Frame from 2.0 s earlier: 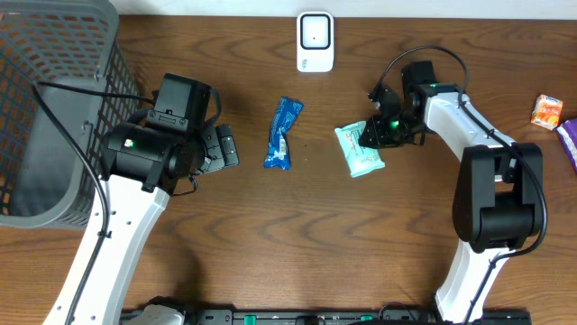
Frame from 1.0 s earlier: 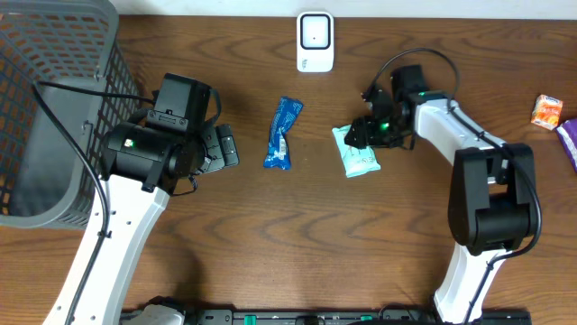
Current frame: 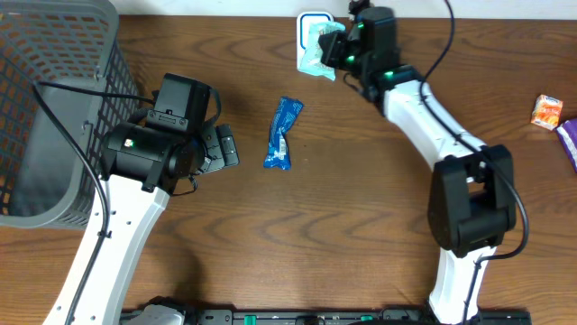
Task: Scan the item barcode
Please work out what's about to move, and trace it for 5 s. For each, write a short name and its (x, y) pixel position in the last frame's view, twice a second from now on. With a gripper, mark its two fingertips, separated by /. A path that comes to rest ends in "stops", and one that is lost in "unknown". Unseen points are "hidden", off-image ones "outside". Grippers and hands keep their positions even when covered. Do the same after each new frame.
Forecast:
mint green packet: (320, 50) (322, 34) (328, 25) (374, 48) (509, 91) (550, 124) (541, 149) stops
blue Oreo packet: (282, 133) (282, 133) (282, 133) (282, 133) (282, 133) (282, 133) (282, 133) (282, 133) (282, 133) (282, 133) (296, 145)
robot's right gripper: (322, 40)/(323, 40) (330, 25)/(330, 26) (333, 11)/(333, 11) (387, 26)/(388, 26) (531, 83)/(532, 84) (574, 99)/outside (526, 89)/(548, 108) (374, 92)/(406, 101) (293, 104)/(321, 103) (278, 119)/(287, 119) (296, 142)/(296, 142)

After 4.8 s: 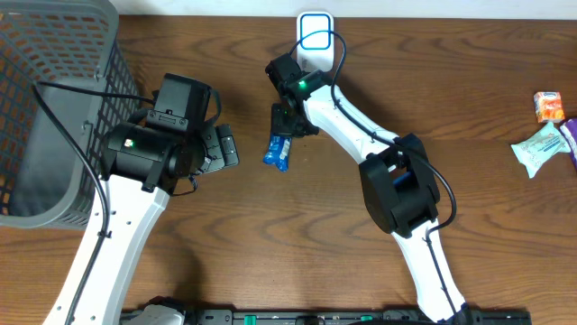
blue Oreo packet: (282, 135) (317, 160) (331, 168) (331, 168) (331, 168) (331, 168) (335, 161) (329, 153) (319, 143) (330, 139) (344, 136)
robot's right gripper: (288, 133)/(288, 133) (324, 158)/(324, 158) (349, 145)/(349, 145) (303, 157)/(329, 147) (305, 155)/(326, 147) (314, 163)/(332, 154) (331, 156)/(331, 156) (326, 150)/(326, 150) (309, 124)/(309, 124) (319, 114)/(319, 114) (359, 129)/(367, 132)

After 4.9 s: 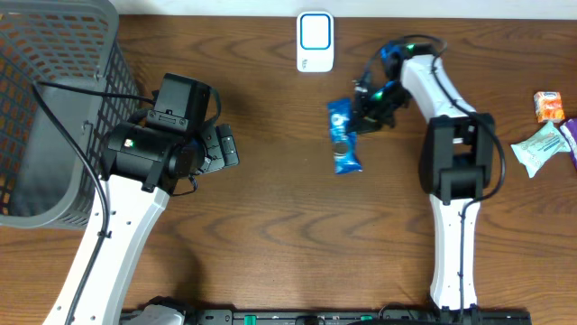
blue Oreo packet: (343, 135) (353, 136) (357, 139) (359, 146) (360, 148) (358, 140) (358, 139) (358, 139) (356, 137) (348, 124) (329, 83)
robot's right gripper: (352, 131)/(355, 132) (367, 115)/(373, 116) (356, 151)/(358, 151) (363, 166)/(363, 166) (359, 123)/(368, 123) (356, 122)/(362, 122) (352, 125)/(382, 125) (336, 146)/(375, 142) (345, 134)/(361, 134) (349, 124)/(349, 124) (331, 37)/(331, 37)

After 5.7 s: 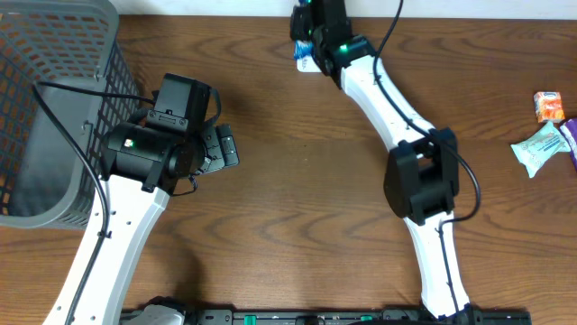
blue Oreo packet: (304, 28) (317, 26) (321, 24) (395, 55) (487, 94) (524, 110) (524, 110) hidden hidden (524, 110) (524, 110)
small orange packet: (549, 107) (549, 107) (549, 107) (552, 108) (555, 109) hidden hidden (565, 106) stops
robot's right gripper: (306, 11)/(306, 11) (325, 9)/(325, 9) (329, 4)/(329, 4) (441, 6)/(441, 6) (542, 64)/(559, 73) (518, 88)/(562, 111) (455, 71)/(505, 87) (406, 130)/(465, 125) (419, 216)/(475, 225) (416, 229)/(470, 241) (404, 203)/(456, 210)

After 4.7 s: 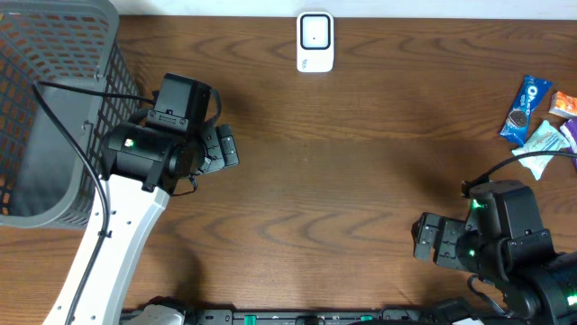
robot's right gripper: (414, 227)/(468, 239) (393, 195)/(442, 191) (388, 195)/(436, 177) (384, 196)/(430, 177) (389, 195)/(436, 179) (397, 192)/(445, 179) (401, 190)/(449, 180) stops

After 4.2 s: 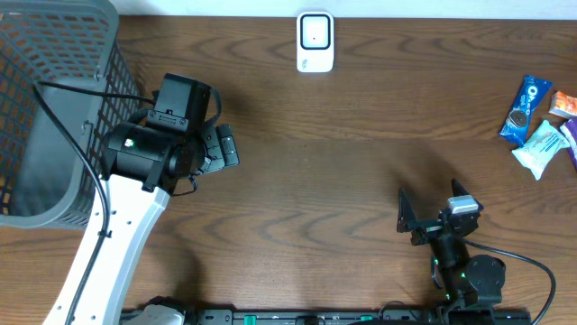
robot's left gripper: (175, 157)/(226, 148) (175, 157)/(226, 148) (175, 157)/(226, 148) (169, 171)/(220, 164) (194, 177)/(238, 173) (199, 185)/(241, 189) (186, 184)/(228, 190) (167, 181)/(212, 186) (162, 182)/(209, 186) (147, 184)/(195, 184) (151, 184)/(198, 184)

